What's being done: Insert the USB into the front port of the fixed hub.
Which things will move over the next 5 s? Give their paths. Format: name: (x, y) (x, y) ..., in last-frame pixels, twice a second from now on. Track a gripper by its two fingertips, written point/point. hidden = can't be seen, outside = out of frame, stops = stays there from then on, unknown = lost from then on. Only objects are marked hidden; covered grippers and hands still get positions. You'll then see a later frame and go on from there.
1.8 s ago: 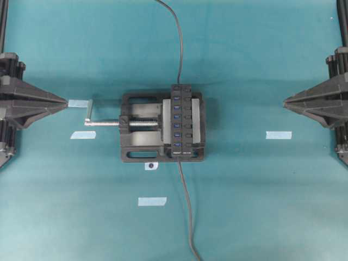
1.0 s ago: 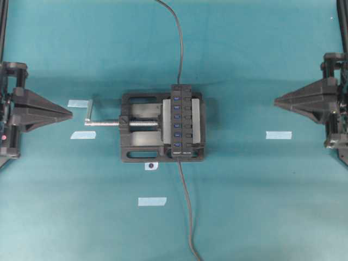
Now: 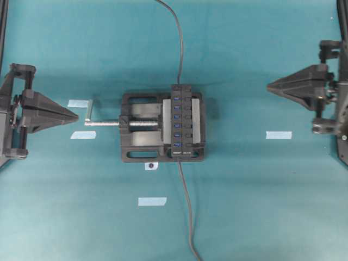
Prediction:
robot's right gripper: (268, 86)/(268, 86) (246, 86)/(246, 86) (229, 81)/(229, 81) (211, 78)/(211, 78) (195, 80)/(195, 80) (191, 82)/(191, 82) (188, 82)/(188, 82) (186, 86)/(188, 80) (176, 98)/(185, 70) (174, 98)/(182, 69) (170, 99)/(178, 71)

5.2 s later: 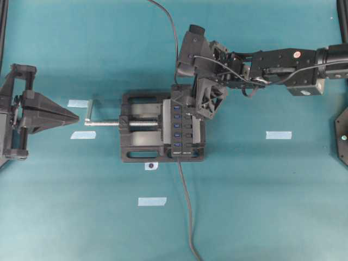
black USB plug with cable: (177, 88) (177, 88) (176, 88) (176, 88) (176, 88) (175, 89) (176, 93) (179, 100) (181, 116) (178, 127) (177, 135)
robot's left gripper: (73, 113)/(73, 114) (70, 112)/(70, 114) (71, 112)/(70, 114) (70, 112)/(70, 114) (68, 111)/(68, 113) (67, 111)/(67, 113) (65, 110)/(64, 112) (64, 114)/(64, 116) stops
robot's right gripper: (170, 99)/(178, 72) (172, 93)/(176, 80) (173, 90)/(174, 84) (173, 88)/(173, 85) (172, 88)/(173, 85) (171, 89)/(172, 86) (173, 95)/(174, 92) (177, 96)/(177, 93) (177, 116)/(177, 113) (174, 125)/(174, 122) (174, 134)/(174, 131)

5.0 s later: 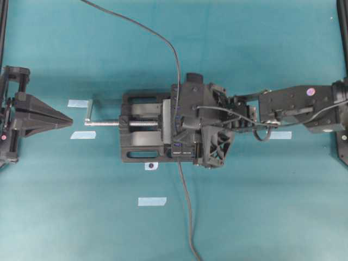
black USB plug with cable: (177, 135) (177, 141) (177, 142) (177, 144) stops
robot's right gripper: (174, 134)/(174, 131) (174, 139)/(174, 136) (174, 140)/(174, 136) (174, 141)/(175, 138) (174, 142)/(175, 139) (175, 143)/(175, 140) (176, 143)/(176, 140) (179, 144)/(179, 141) (179, 144)/(180, 141) (177, 145)/(178, 139) (174, 158)/(178, 132)

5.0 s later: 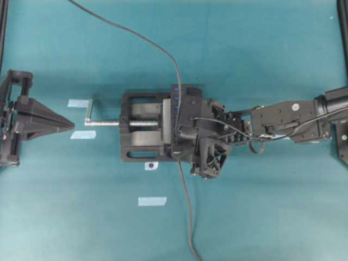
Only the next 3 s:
robot's right gripper: (175, 158)/(179, 133) (173, 150)/(177, 124) (184, 148)/(188, 122) (196, 146)/(199, 118) (208, 143)/(210, 115) (213, 139)/(215, 111) (214, 142)/(216, 115)

